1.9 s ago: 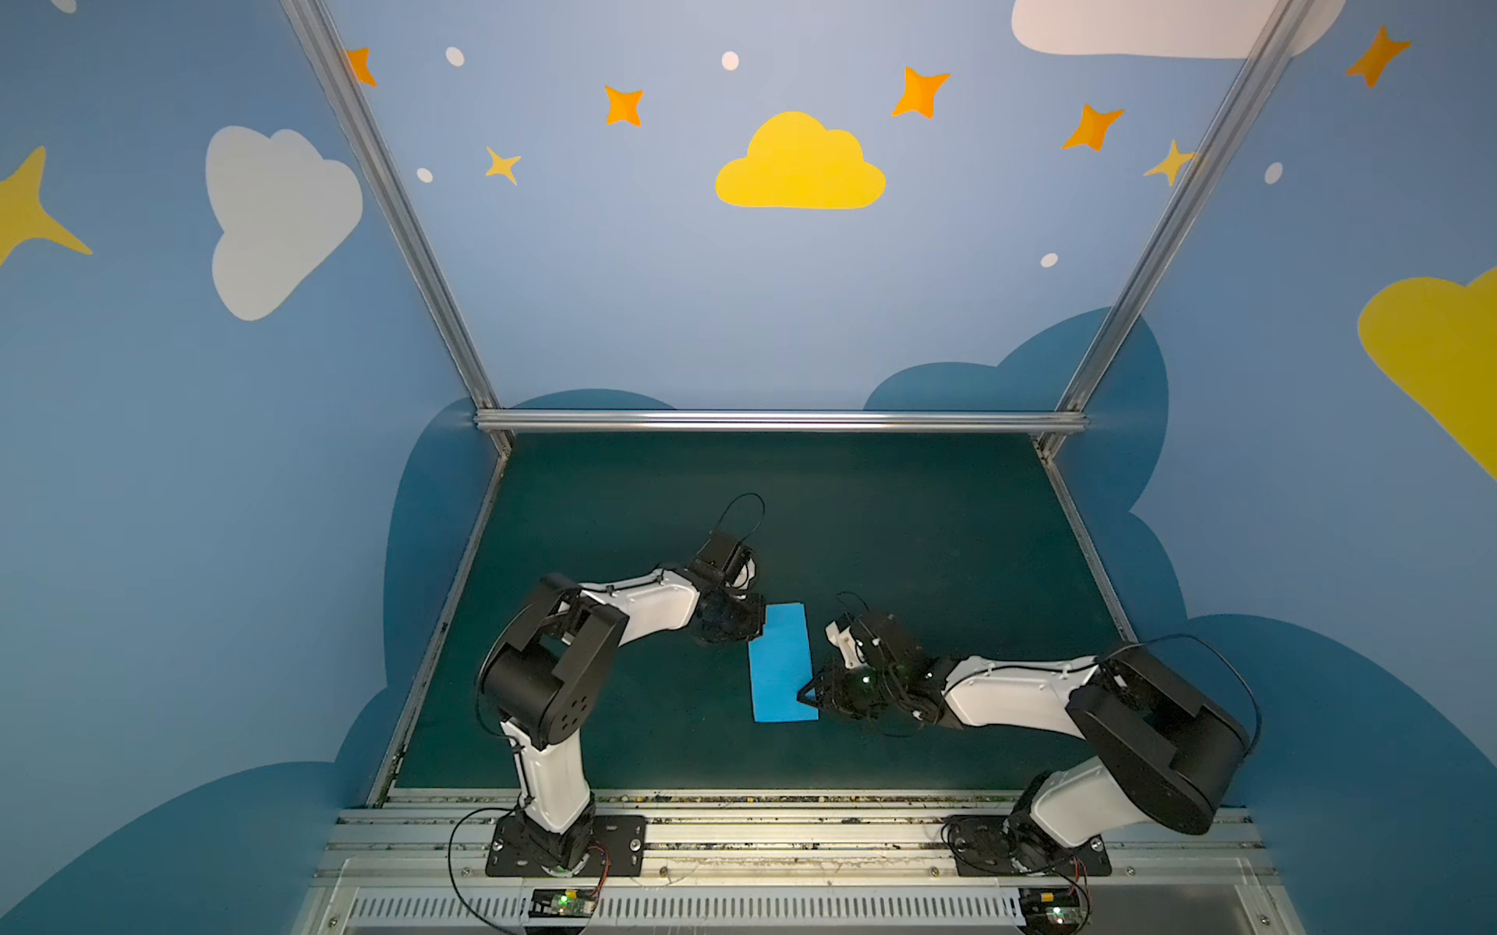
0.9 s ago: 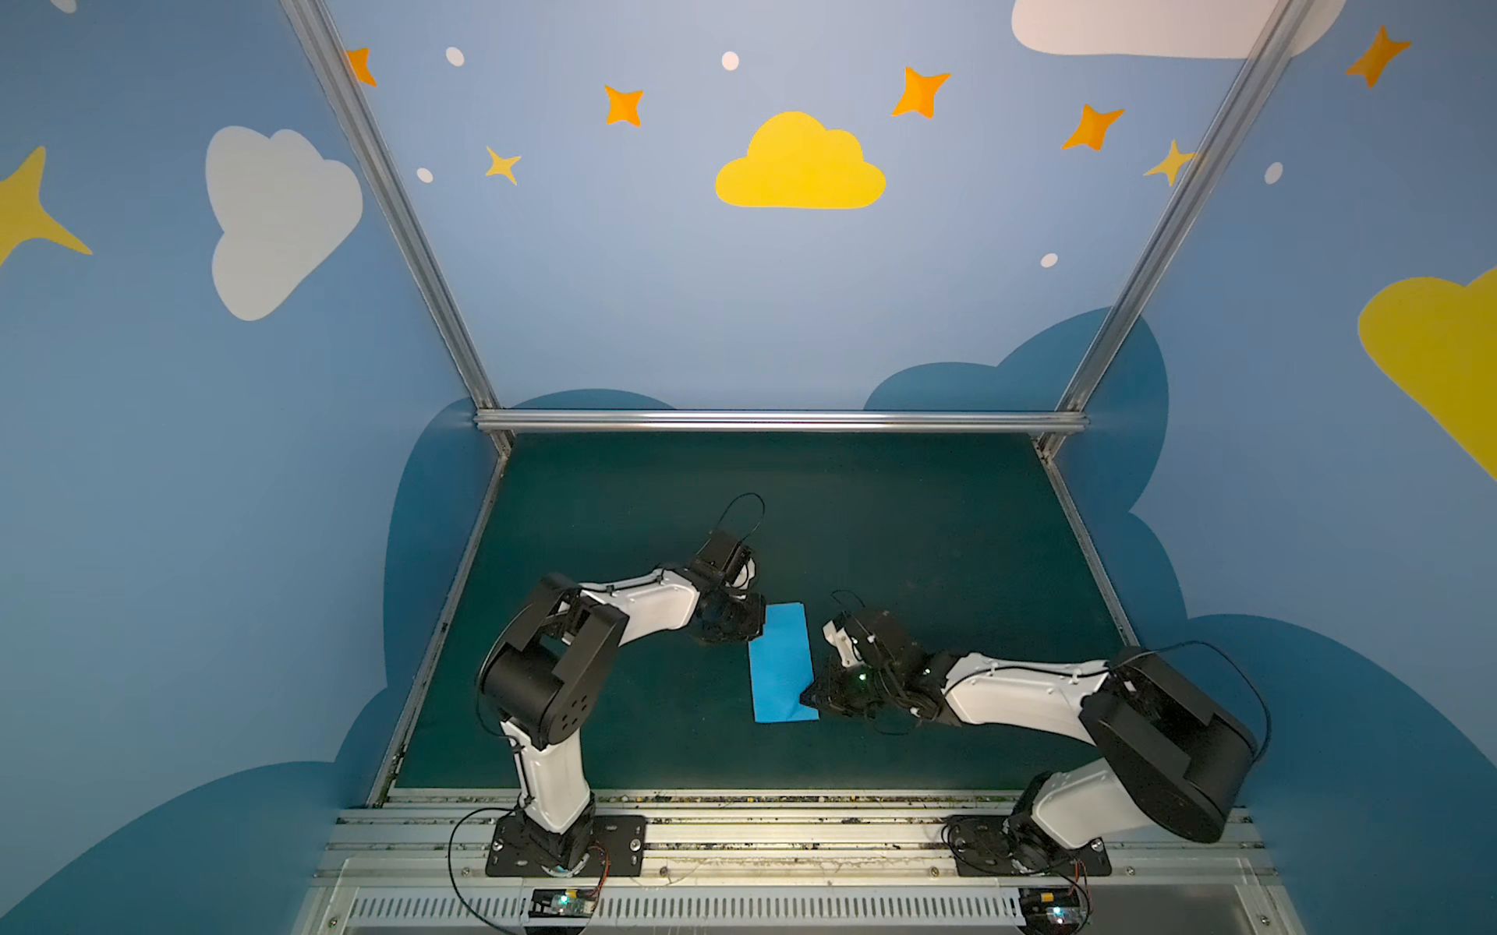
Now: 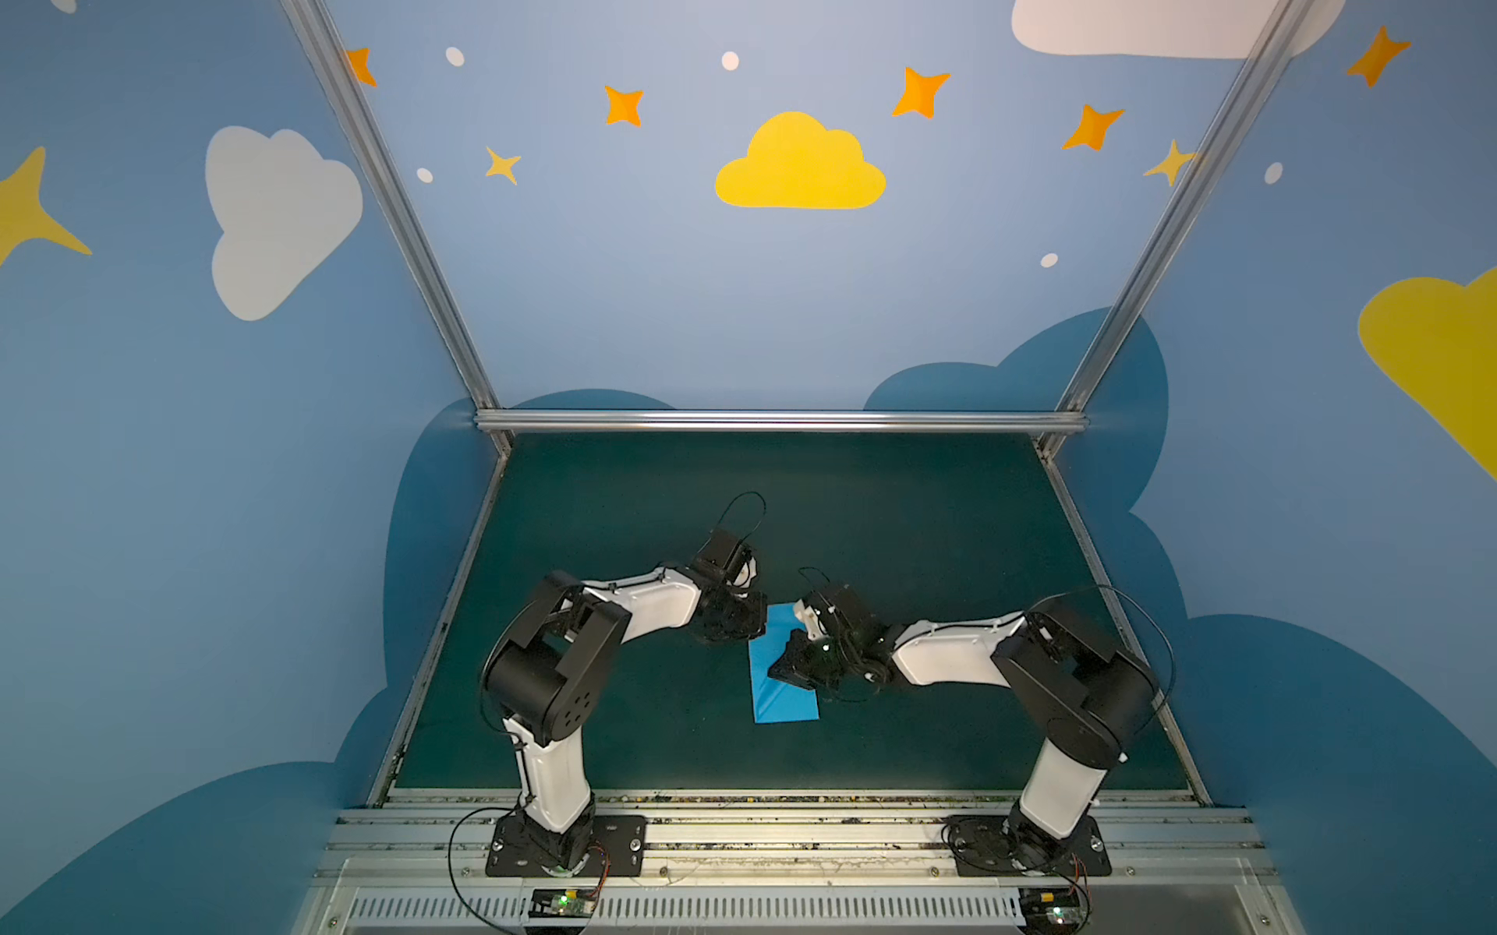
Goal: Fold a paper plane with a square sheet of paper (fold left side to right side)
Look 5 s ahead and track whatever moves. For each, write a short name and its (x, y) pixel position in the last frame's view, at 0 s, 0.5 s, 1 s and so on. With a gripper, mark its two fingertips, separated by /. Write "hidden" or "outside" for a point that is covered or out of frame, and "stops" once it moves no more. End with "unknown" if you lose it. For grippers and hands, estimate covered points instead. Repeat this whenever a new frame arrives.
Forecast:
left gripper: (758, 638)/(763, 631) (758, 638)/(763, 631) (758, 638)/(763, 631) (757, 638)/(762, 631) (749, 644)/(754, 635) (756, 695)/(761, 685) stops

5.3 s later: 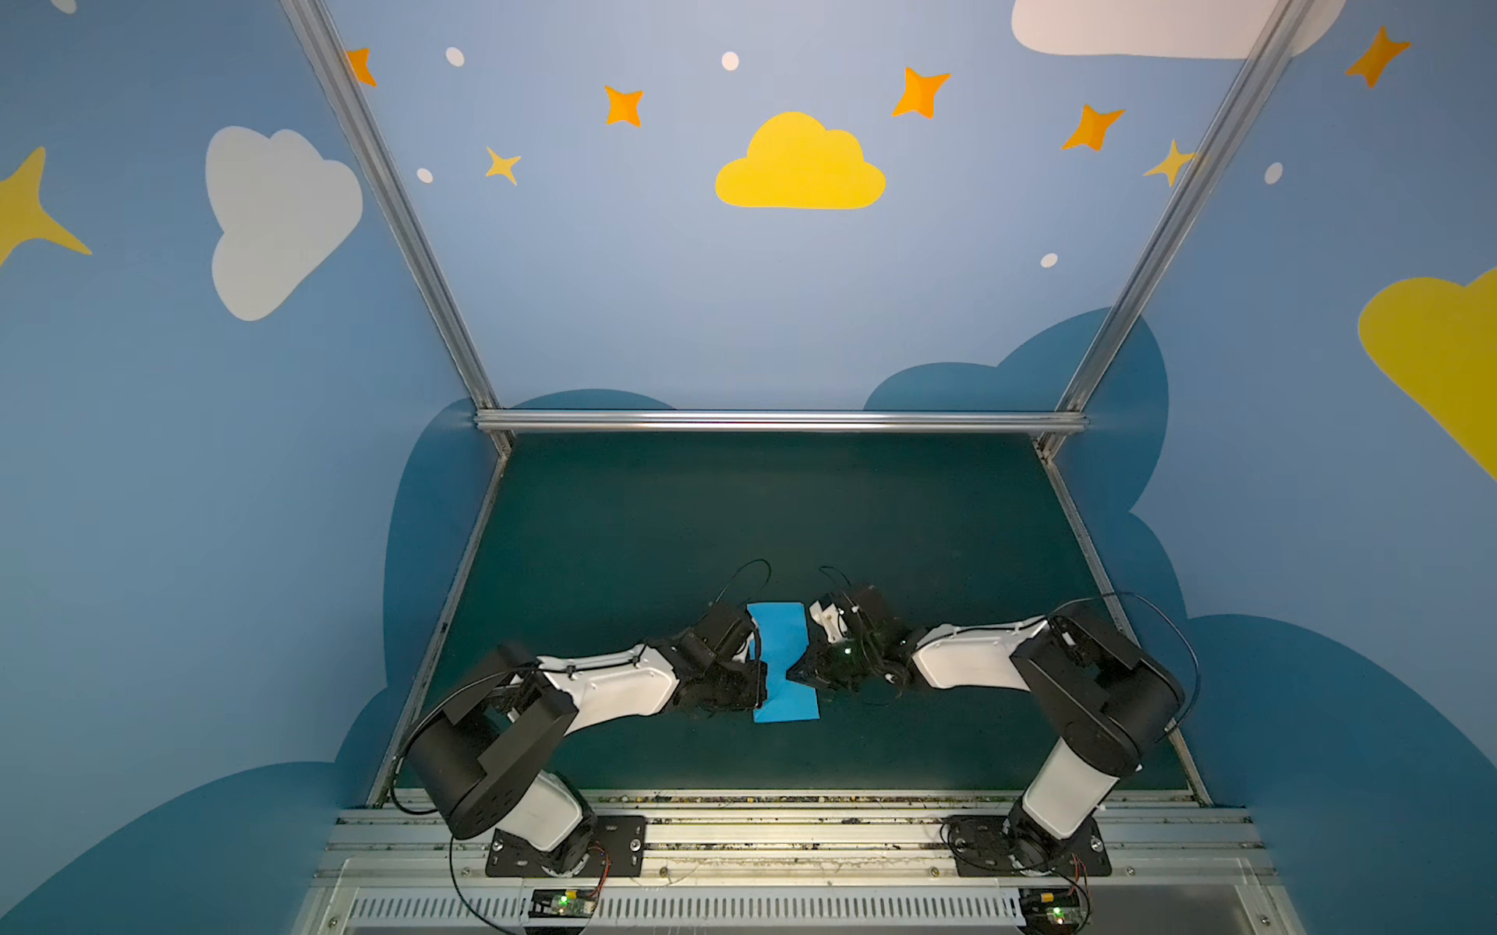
left gripper: (760, 704)/(765, 697) (760, 704)/(765, 697) (760, 704)/(765, 697) (764, 699)/(769, 692) (777, 687)/(782, 680) (770, 707)/(774, 700) (758, 715)/(763, 708) (742, 737)/(747, 728) (760, 715)/(765, 707) (758, 720)/(763, 713) (762, 702)/(766, 695)
right gripper: (786, 673)/(791, 680) (822, 649)/(828, 656) (806, 658)/(810, 665) (781, 671)/(786, 678) stops

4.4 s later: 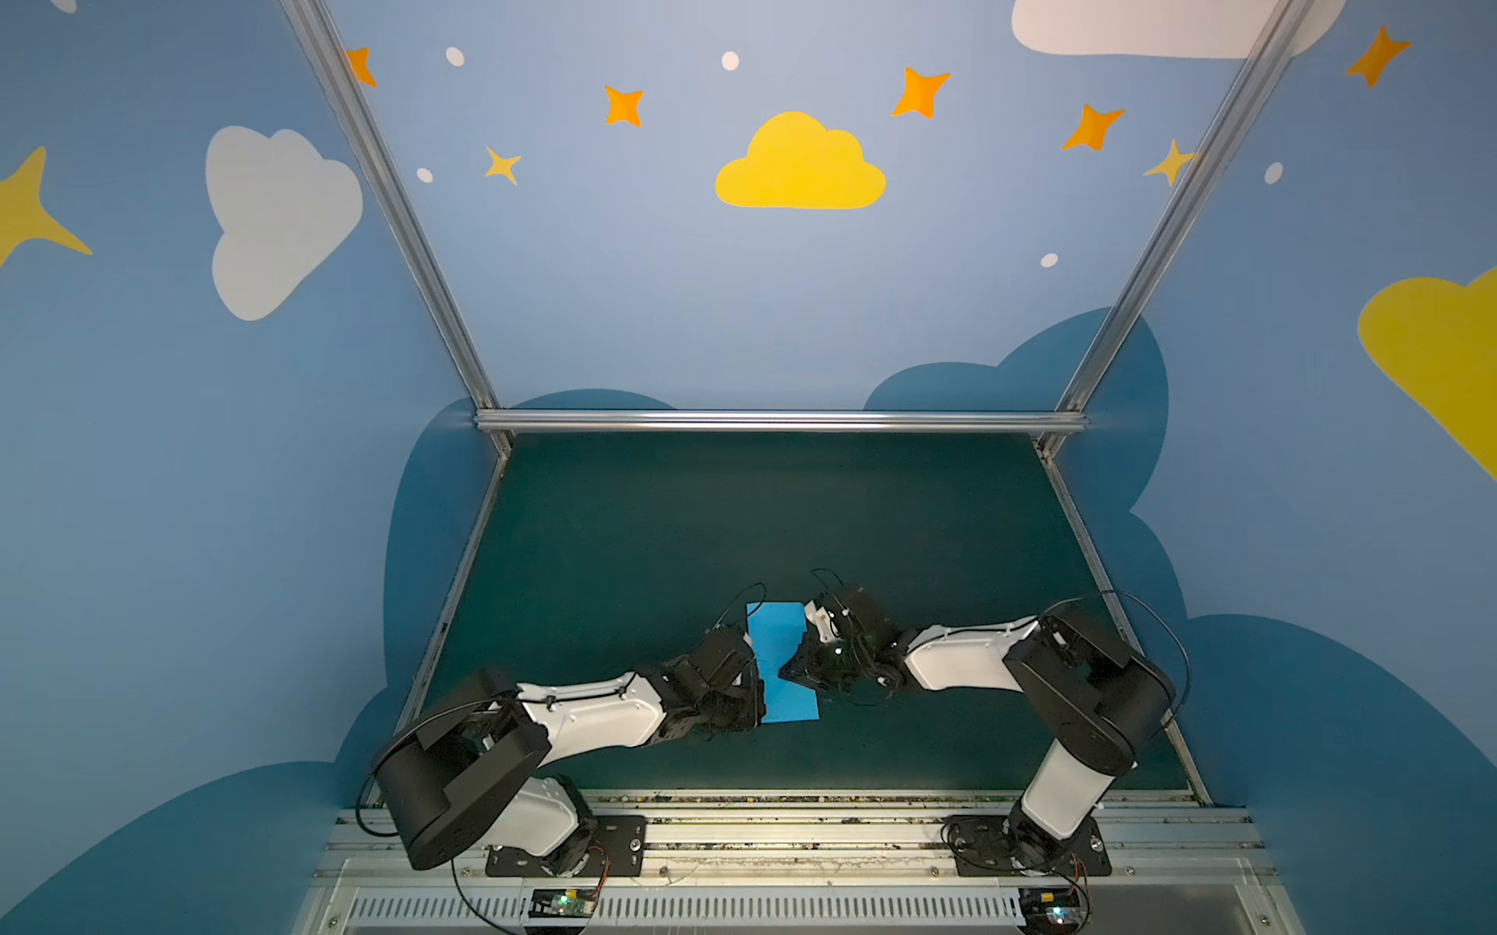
left gripper: (758, 722)/(763, 715) (761, 705)/(766, 698) (764, 687)/(769, 680) (767, 685)/(772, 678) (768, 683)/(772, 676) (769, 674)/(773, 667) (765, 677)/(770, 670) (765, 674)/(770, 667) (763, 669)/(770, 656) (761, 663)/(770, 644) (764, 658)/(774, 639)
right gripper: (779, 671)/(784, 678) (778, 671)/(784, 678) (777, 671)/(784, 678) (793, 667)/(798, 674) (829, 664)/(836, 674) (830, 702)/(841, 715) (816, 705)/(831, 721) (789, 698)/(810, 716) (791, 693)/(811, 713) stops

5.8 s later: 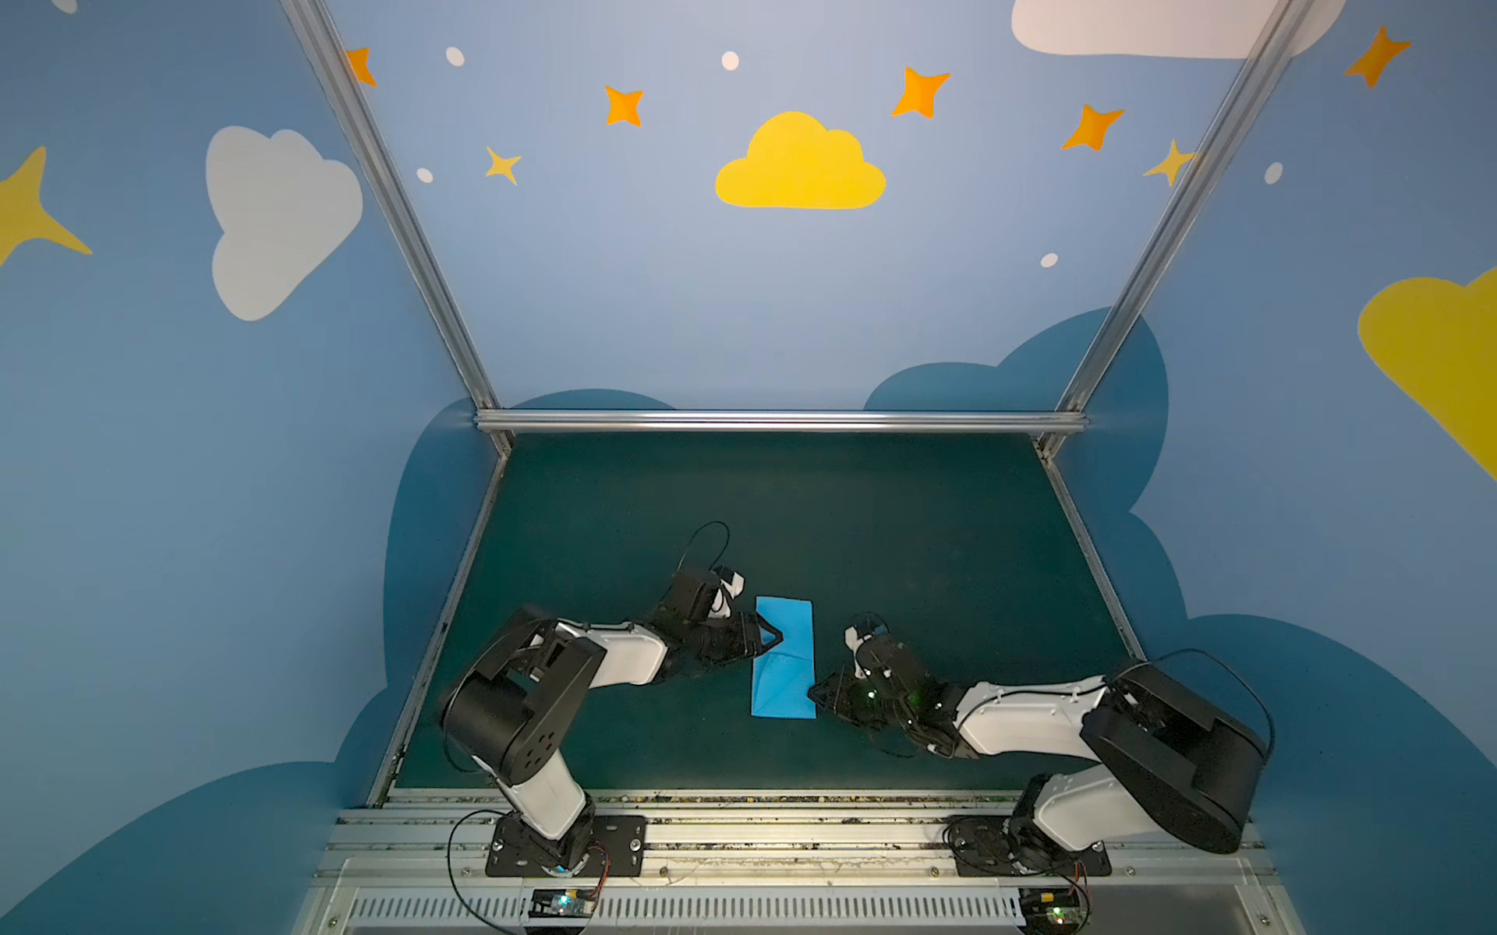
blue paper sheet: (784, 659) (760, 648) (737, 637) (713, 626) (746, 643) (765, 652) (765, 652) (770, 642) (780, 626) stops
left gripper: (772, 650)/(784, 636) (756, 642)/(768, 630) (741, 634)/(752, 625) (725, 626)/(737, 619) (763, 631)/(778, 625) (742, 644)/(756, 633) (703, 638)/(715, 625) (691, 633)/(703, 621) (699, 643)/(712, 629) (718, 648)/(732, 632) (740, 643)/(756, 628)
right gripper: (807, 692)/(819, 708) (841, 683)/(853, 700) (876, 675)/(887, 693) (910, 666)/(922, 685) (905, 673)/(919, 691) (869, 684)/(883, 700) (773, 709)/(785, 724) (730, 707)/(742, 720) (777, 664)/(788, 676) (808, 641)/(817, 652) (806, 643)/(814, 652)

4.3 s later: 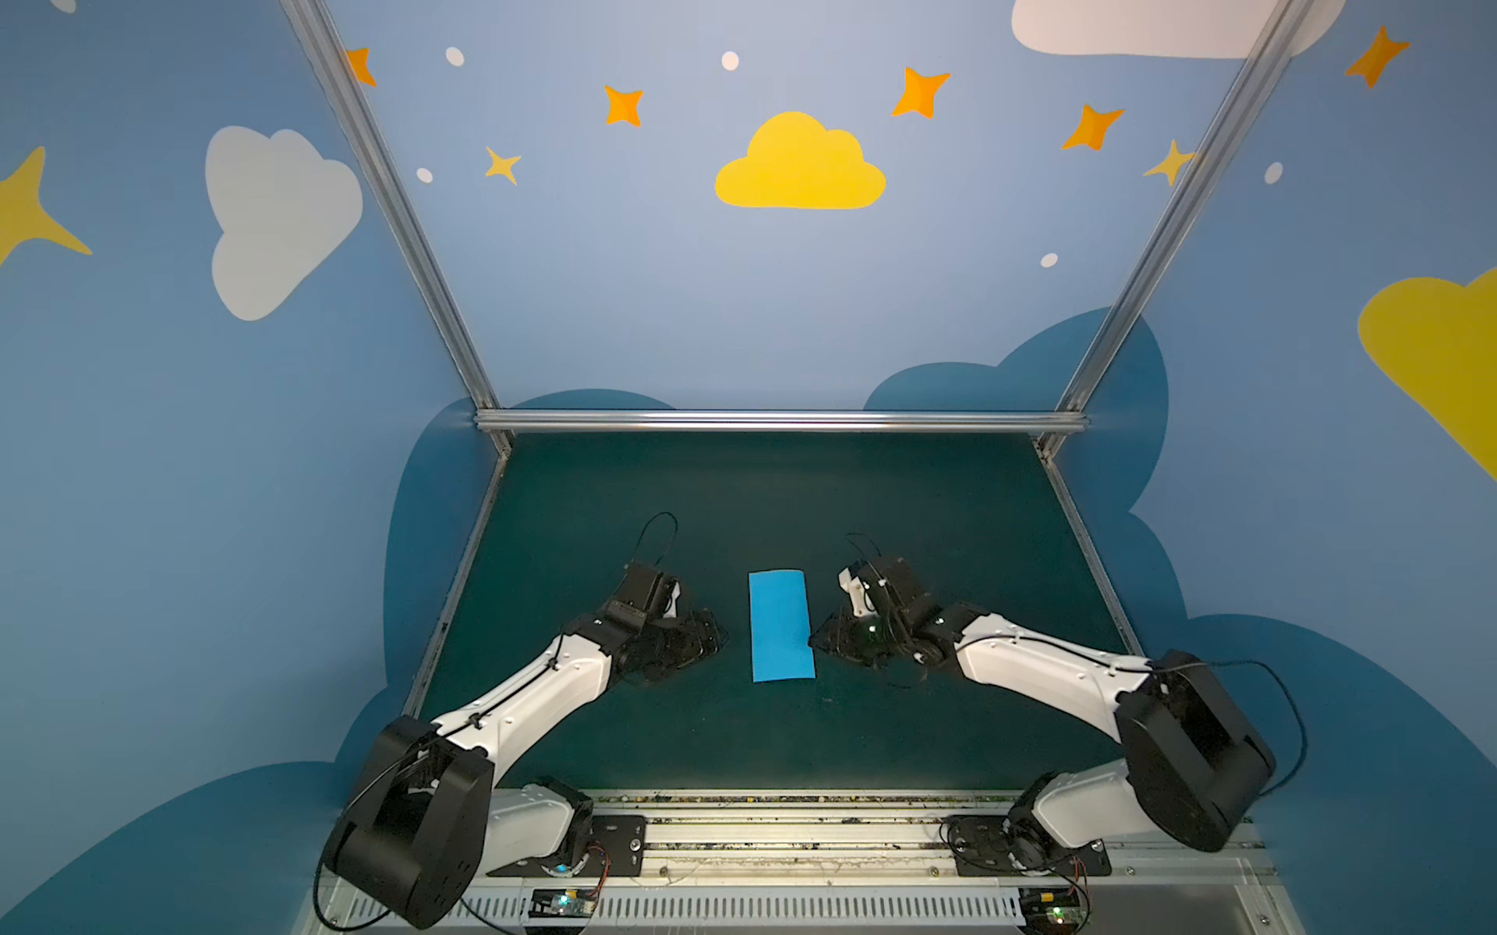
blue paper sheet: (781, 626) (781, 626) (781, 626) (781, 626) (781, 625) (780, 628) (775, 644) (769, 660) (767, 662) (767, 662) (780, 662)
left gripper: (709, 650)/(723, 633) (731, 645)/(746, 629) (754, 640)/(770, 625) (771, 636)/(787, 622) (766, 636)/(781, 623) (761, 641)/(772, 632) (754, 659)/(761, 652) (748, 674)/(755, 667) (745, 676)/(752, 667) (744, 676)/(751, 664) (732, 660)/(743, 646)
right gripper: (809, 640)/(819, 652) (807, 642)/(815, 652) (804, 644)/(812, 652) (802, 645)/(809, 652) (802, 645)/(809, 652) (802, 649)/(809, 657) (789, 677)/(799, 690) (756, 713)/(770, 736) (740, 719)/(754, 743) (753, 722)/(763, 736) (764, 720)/(772, 732)

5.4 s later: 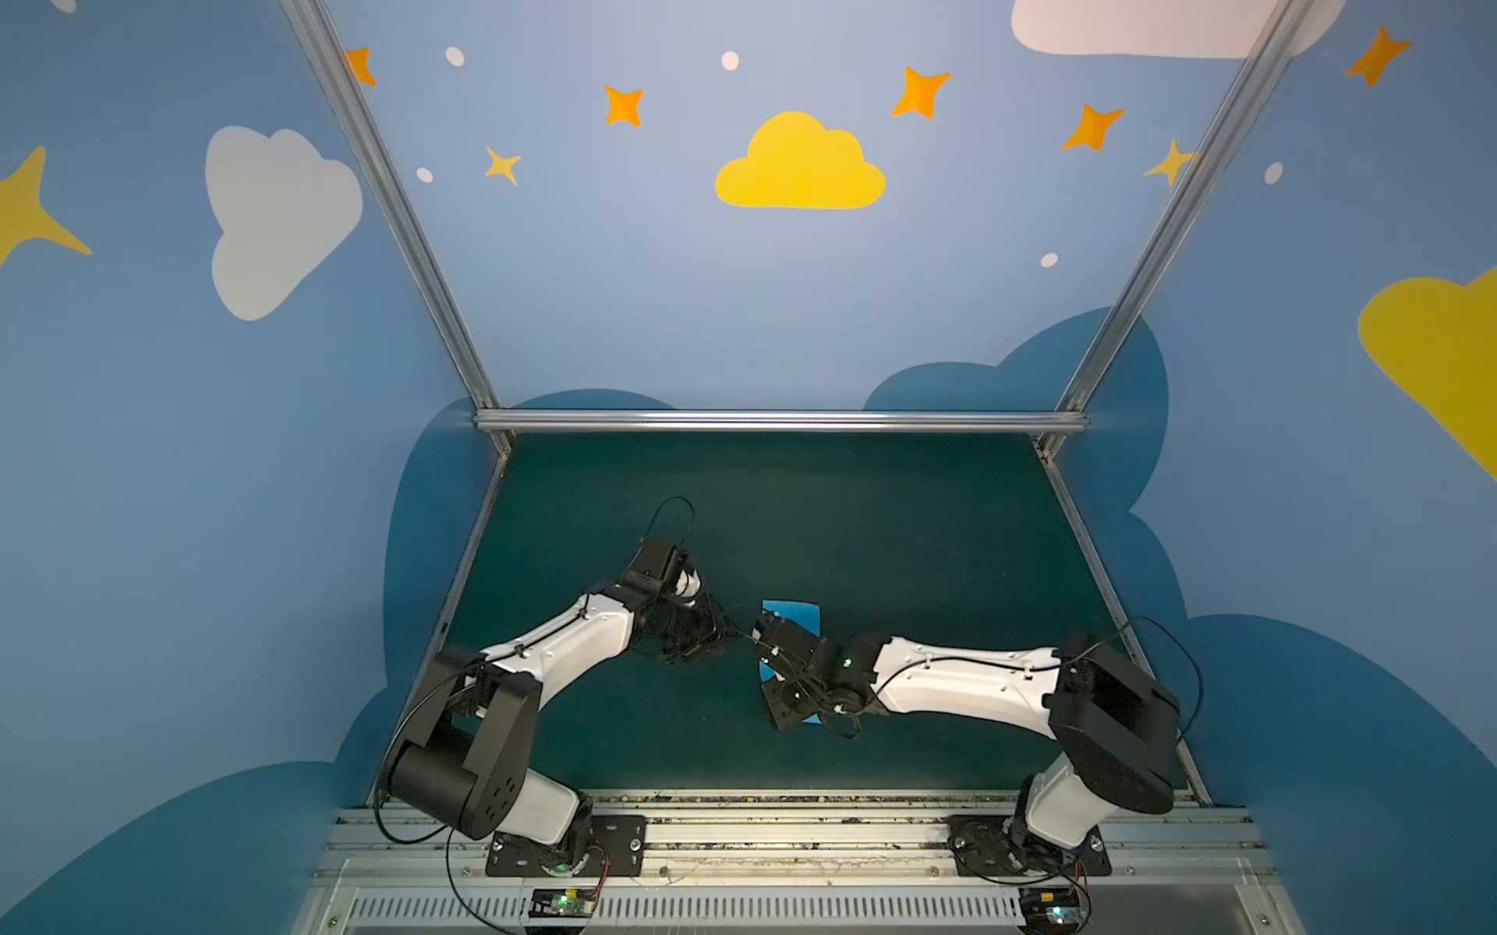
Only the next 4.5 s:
left gripper: (723, 647)/(737, 631) (760, 626)/(772, 615) (780, 641)/(789, 633) stops
right gripper: (772, 718)/(779, 729) (774, 722)/(781, 734) (785, 716)/(792, 728) (794, 706)/(801, 717) (800, 698)/(805, 708) stops

